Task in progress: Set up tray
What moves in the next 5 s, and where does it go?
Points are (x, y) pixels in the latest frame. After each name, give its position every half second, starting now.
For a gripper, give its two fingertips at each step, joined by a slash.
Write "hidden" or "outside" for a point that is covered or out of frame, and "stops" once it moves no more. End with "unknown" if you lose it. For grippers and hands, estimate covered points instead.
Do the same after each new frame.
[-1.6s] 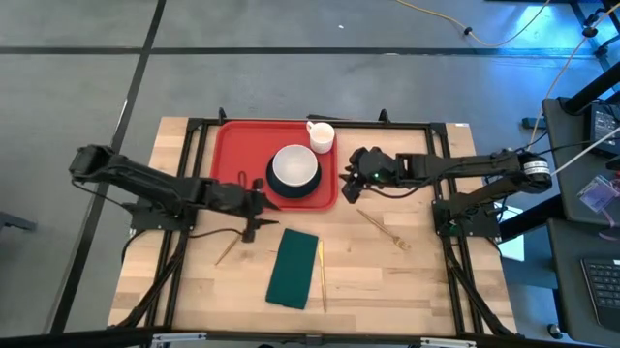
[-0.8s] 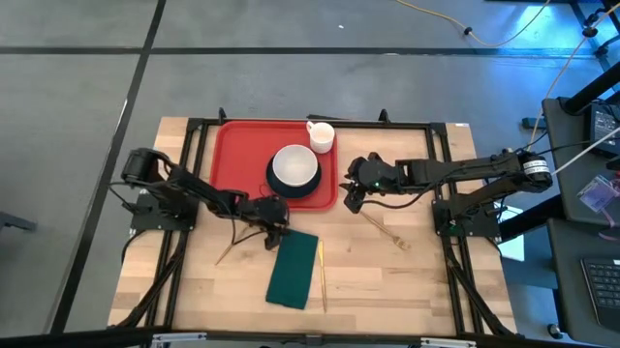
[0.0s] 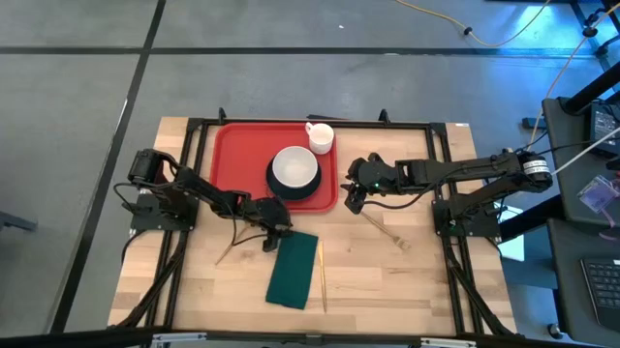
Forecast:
green napkin: (293, 268) (293, 268) (292, 267) (291, 259) (279, 236) (265, 209) (252, 189) (245, 188) (242, 187) (240, 183) (240, 179)
robot's left gripper: (290, 230)/(289, 239) (288, 235)/(286, 242) (287, 237)/(287, 238) (287, 232)/(287, 232) (272, 218)/(272, 218) (253, 189)/(253, 190) (244, 181)/(244, 181) (232, 172)/(232, 172) (235, 173)/(235, 173) (237, 166)/(237, 166) (238, 157)/(238, 157)

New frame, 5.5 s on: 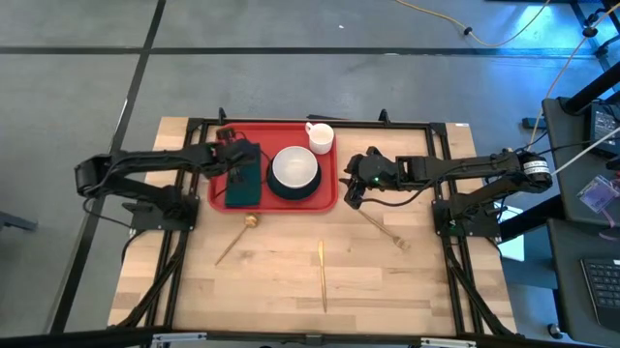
robot's left gripper: (241, 151)/(241, 151) (240, 150)/(240, 150) (242, 147)/(242, 149) (240, 140)/(242, 146) (246, 135)/(250, 141) (258, 205)/(258, 214) (239, 227)/(242, 234) (238, 226)/(242, 231) (243, 222)/(246, 226) (243, 225)/(249, 231) (243, 227)/(246, 231)

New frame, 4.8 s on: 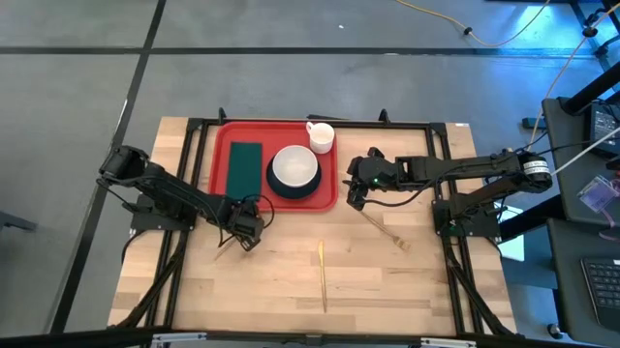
gold spoon: (236, 238) (236, 234) (237, 198) (239, 178) (242, 162) (242, 160) (242, 163) stops
robot's left gripper: (242, 226)/(246, 232) (247, 229)/(247, 230) (253, 183)/(253, 183) (242, 153)/(243, 153) (247, 147)/(247, 147) (244, 146)/(244, 146) (244, 155)/(244, 155) (246, 160)/(247, 160) (241, 160)/(243, 160) (240, 160)/(246, 160) (242, 159)/(249, 160)

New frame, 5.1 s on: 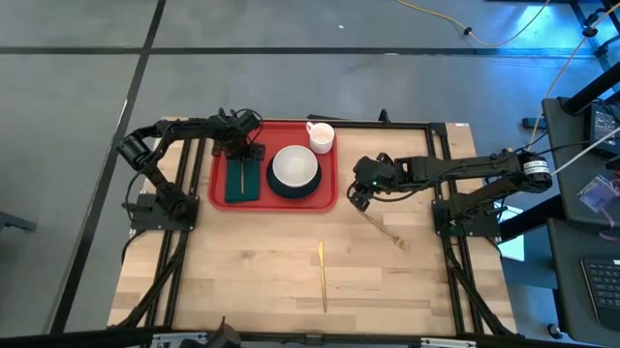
gold fork: (385, 230) (385, 230) (385, 230) (385, 230) (385, 230) (385, 230) (385, 230) (385, 230) (381, 227) (359, 208) (321, 186)
robot's left gripper: (242, 160)/(249, 160) (241, 159)/(248, 160) (245, 134)/(251, 139) (275, 175)/(278, 182) (285, 201)/(287, 208) (285, 199)/(286, 206) (285, 199)/(286, 207) (285, 199)/(286, 207) (285, 199)/(286, 207) (289, 187)/(290, 195) (287, 182)/(288, 193)
robot's right gripper: (352, 185)/(357, 178) (352, 185)/(357, 178) (354, 186)/(359, 178) (379, 210)/(384, 203) (394, 231)/(400, 224) (390, 235)/(395, 227) (391, 240)/(396, 233) (392, 240)/(395, 234) (392, 230)/(393, 230) (361, 208)/(361, 208) (338, 186)/(338, 186)

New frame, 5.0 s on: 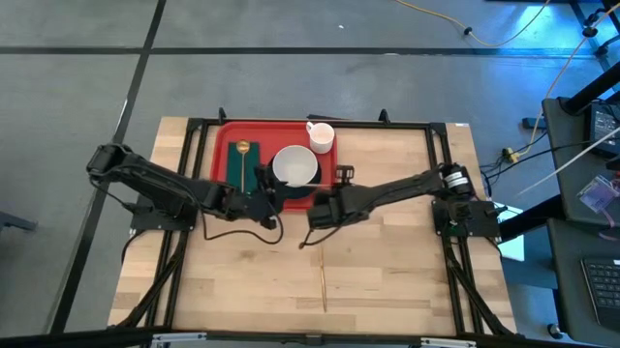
gold fork: (321, 186) (303, 182) (294, 186) (292, 187) (292, 187) (291, 187) (289, 189) (289, 190) (288, 194) stops
robot's left gripper: (287, 182)/(288, 193) (296, 178)/(298, 188) (298, 182)/(299, 189) (297, 183)/(298, 190) (296, 182)/(297, 187) (292, 178)/(292, 182) (295, 181)/(296, 187) (297, 182)/(298, 187) (300, 188)/(301, 191) (301, 189)/(302, 198) (302, 194)/(302, 200)
robot's right gripper: (338, 186)/(338, 186) (322, 182)/(322, 182) (314, 185)/(314, 185) (310, 187)/(310, 187) (309, 188)/(309, 188) stops

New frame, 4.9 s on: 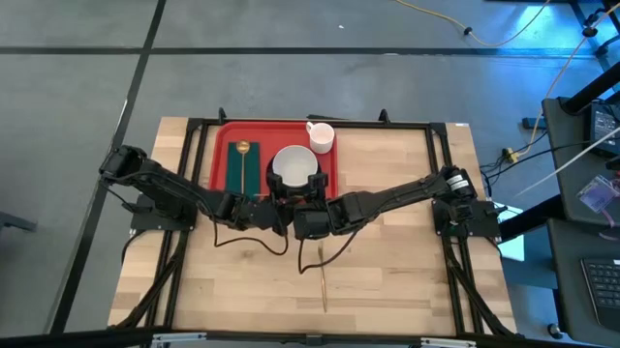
gold fork: (288, 196) (288, 194) (288, 191) (292, 195) (293, 197) (293, 197) (293, 197) (288, 188) (263, 167) (245, 160) (235, 154)
robot's left gripper: (302, 193)/(302, 200) (305, 196)/(306, 202) (299, 193)/(300, 197) (281, 195)/(282, 207) (282, 188)/(284, 198) (283, 193)/(283, 195) (284, 196)/(284, 197) (281, 193)/(281, 194) (250, 175)/(251, 176) (234, 171)/(235, 170) (234, 169)/(234, 169)
robot's right gripper: (305, 190)/(305, 190) (306, 190)/(306, 190) (308, 186)/(308, 186) (311, 193)/(311, 193) (309, 195)/(309, 195) (309, 194)/(309, 194) (310, 194)/(310, 194) (315, 199)/(315, 190) (347, 187)/(355, 170) (352, 188)/(358, 173) (355, 189)/(361, 175)

